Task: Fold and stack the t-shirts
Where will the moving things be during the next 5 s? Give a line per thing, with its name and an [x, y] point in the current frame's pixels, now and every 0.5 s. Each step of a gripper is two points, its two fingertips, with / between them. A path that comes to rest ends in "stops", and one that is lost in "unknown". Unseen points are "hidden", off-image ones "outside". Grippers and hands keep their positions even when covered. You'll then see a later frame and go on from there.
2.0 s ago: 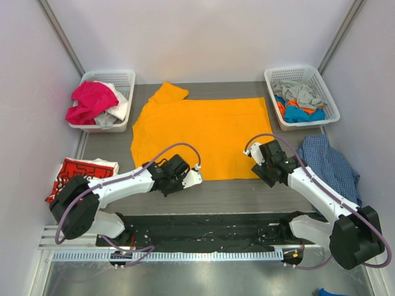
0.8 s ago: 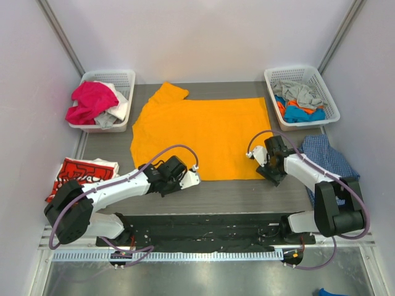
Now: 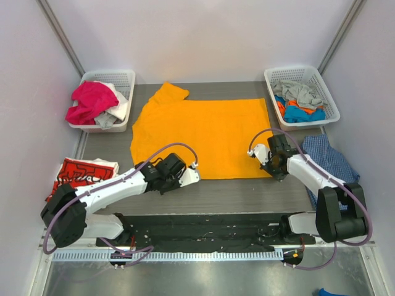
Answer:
orange t-shirt: [201, 136] [201, 134] [202, 133] [202, 130] [202, 129] stops
robot's left gripper: [167, 184]/[167, 184] [165, 176]/[165, 177] [169, 157]/[170, 157] [165, 143]/[165, 144] [166, 140]/[166, 140] [167, 134]/[167, 135] [169, 133]/[169, 133] [170, 128]/[170, 129] [168, 119]/[168, 125] [160, 121]/[161, 131] [144, 124]/[149, 131]
robot's right gripper: [278, 177]/[278, 177] [280, 169]/[280, 169] [278, 160]/[278, 160] [275, 149]/[275, 149] [272, 143]/[272, 143] [273, 139]/[273, 139] [270, 141]/[273, 137] [269, 141]/[274, 136] [270, 147]/[274, 142] [270, 150]/[275, 144] [271, 151]/[276, 146]

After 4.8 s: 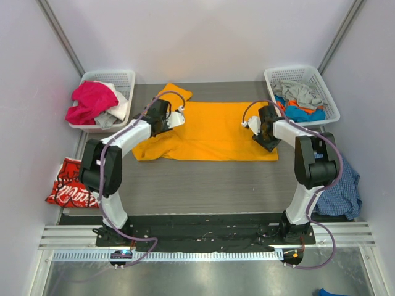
robot's left gripper: [148, 120]/[152, 129] [144, 137]/[148, 144] [149, 147]/[153, 153] [148, 142]/[152, 148] [150, 141]/[153, 145] [152, 145]/[153, 147] [153, 145]/[153, 145] [150, 135]/[150, 135] stops
robot's right gripper: [271, 150]/[275, 145] [272, 152]/[277, 147] [273, 155]/[278, 149] [278, 158]/[284, 154] [279, 158]/[284, 154] [279, 158]/[285, 153] [279, 159]/[284, 154] [279, 160]/[284, 155] stops

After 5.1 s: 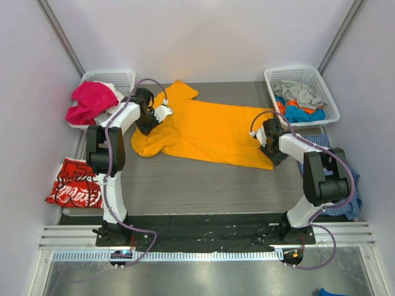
robot's left gripper: [148, 134]/[148, 134] [146, 129]/[146, 129] [144, 111]/[144, 111] [147, 112]/[147, 112] [150, 105]/[150, 106] [153, 105]/[155, 108] [148, 105]/[154, 117] [138, 109]/[147, 122] [134, 127]/[142, 138] [135, 132]/[142, 142] [134, 129]/[140, 139]
robot's right gripper: [279, 163]/[284, 158] [279, 163]/[284, 159] [279, 163]/[284, 159] [279, 163]/[284, 159] [280, 163]/[284, 159] [280, 163]/[285, 159] [279, 164]/[285, 159] [273, 163]/[280, 157] [262, 160]/[269, 154] [261, 159]/[267, 153] [265, 160]/[271, 154]

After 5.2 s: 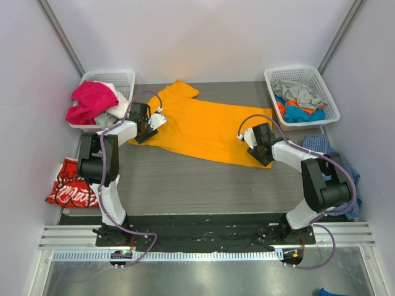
orange t-shirt: [201, 127] [207, 129] [207, 130] [207, 130] [207, 130] [207, 130] [207, 131] [206, 132] [206, 138] [206, 148] [206, 156]
robot's left gripper: [134, 129]/[140, 139] [130, 135]/[137, 145] [130, 139]/[137, 149] [138, 122]/[146, 131] [145, 122]/[153, 131] [149, 132]/[156, 140] [149, 132]/[155, 141] [145, 138]/[151, 147] [146, 148]/[151, 158] [145, 161]/[150, 172] [144, 170]/[149, 181]
robot's right gripper: [267, 161]/[272, 155] [273, 163]/[279, 156] [274, 164]/[280, 156] [270, 160]/[279, 151] [267, 160]/[279, 148] [266, 160]/[278, 149] [265, 161]/[276, 149] [266, 162]/[276, 149] [267, 167]/[276, 153] [268, 178]/[277, 164] [268, 186]/[277, 171]

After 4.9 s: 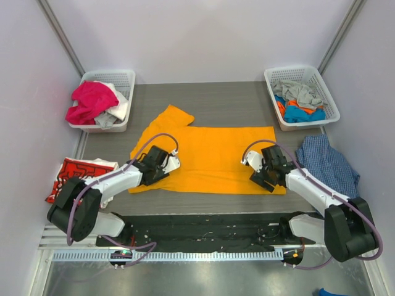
robot's left gripper: [144, 167]/[149, 178] [142, 175]/[148, 186] [148, 151]/[156, 165] [156, 112]/[166, 123] [159, 108]/[173, 120] [162, 101]/[175, 112] [164, 111]/[173, 118] [166, 110]/[175, 118] [168, 111]/[173, 115] [170, 113]/[171, 113] [170, 115]/[171, 115]
robot's right gripper: [268, 185]/[277, 170] [269, 191]/[278, 176] [268, 179]/[278, 164] [257, 139]/[271, 130] [258, 131]/[275, 126] [259, 130]/[278, 125] [259, 132]/[277, 127] [259, 138]/[277, 133] [258, 139]/[276, 134] [260, 140]/[277, 135] [262, 135]/[279, 131]

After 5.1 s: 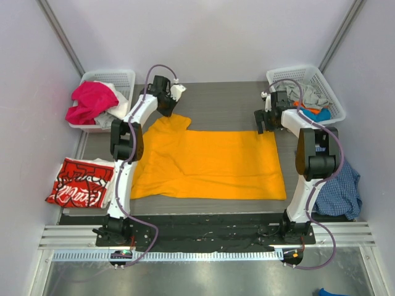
orange t-shirt: [205, 160] [205, 161] [205, 161] [208, 159] [210, 158] [210, 158] [210, 160] [210, 162] [211, 166] [212, 168] [212, 170]
robot's left gripper: [171, 115]/[171, 116] [172, 118]/[172, 119] [168, 120]/[168, 121] [166, 121]/[166, 121] [164, 122]/[164, 123] [165, 122]/[165, 122] [173, 117]/[174, 118] [168, 124]/[168, 125] [164, 132]/[164, 133] [160, 142]/[161, 143] [159, 143]/[159, 144]
robot's right gripper: [261, 133]/[278, 129] [260, 132]/[276, 129] [263, 134]/[277, 131] [267, 131]/[274, 130] [269, 130]/[270, 130] [270, 130]/[270, 130] [270, 133]/[270, 133] [271, 141]/[271, 141] [274, 146]/[274, 146] [275, 154]/[275, 154] [277, 156]/[277, 156]

